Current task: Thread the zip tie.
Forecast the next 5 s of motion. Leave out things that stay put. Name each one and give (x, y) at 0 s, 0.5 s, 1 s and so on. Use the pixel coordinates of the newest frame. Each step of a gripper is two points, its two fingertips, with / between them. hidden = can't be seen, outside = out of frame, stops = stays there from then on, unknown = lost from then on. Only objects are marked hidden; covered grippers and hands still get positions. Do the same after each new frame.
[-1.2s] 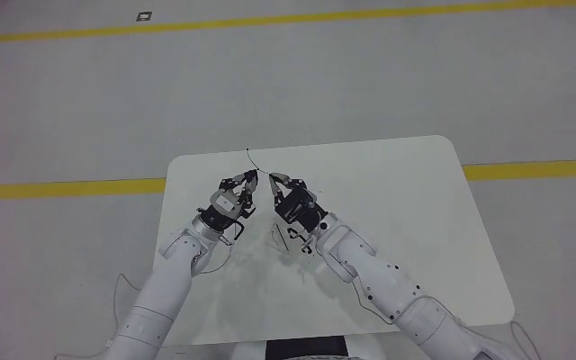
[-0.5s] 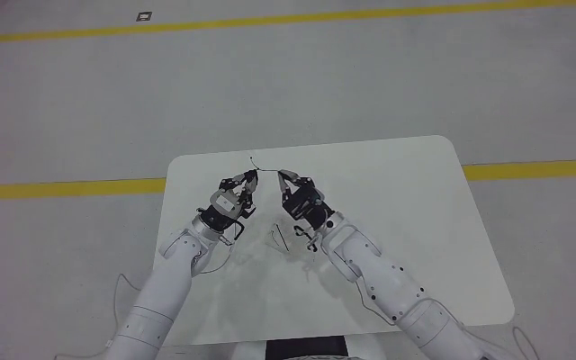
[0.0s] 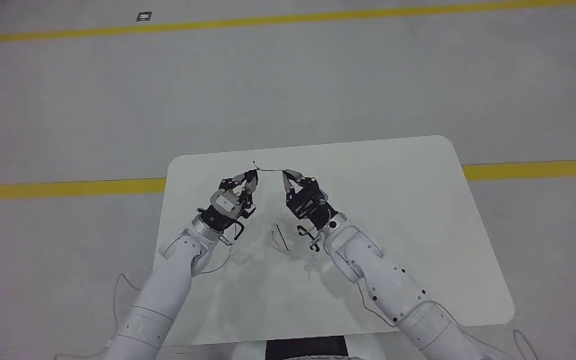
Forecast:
right gripper: (283, 172)/(284, 170) (286, 170)/(288, 168) (289, 169)/(291, 168) (293, 168)/(295, 166) (296, 167)/(298, 165) (302, 167)/(314, 160) (309, 167)/(337, 153) (316, 167)/(361, 145) (336, 159)/(383, 140) (343, 159)/(383, 144) (357, 150)/(395, 141)

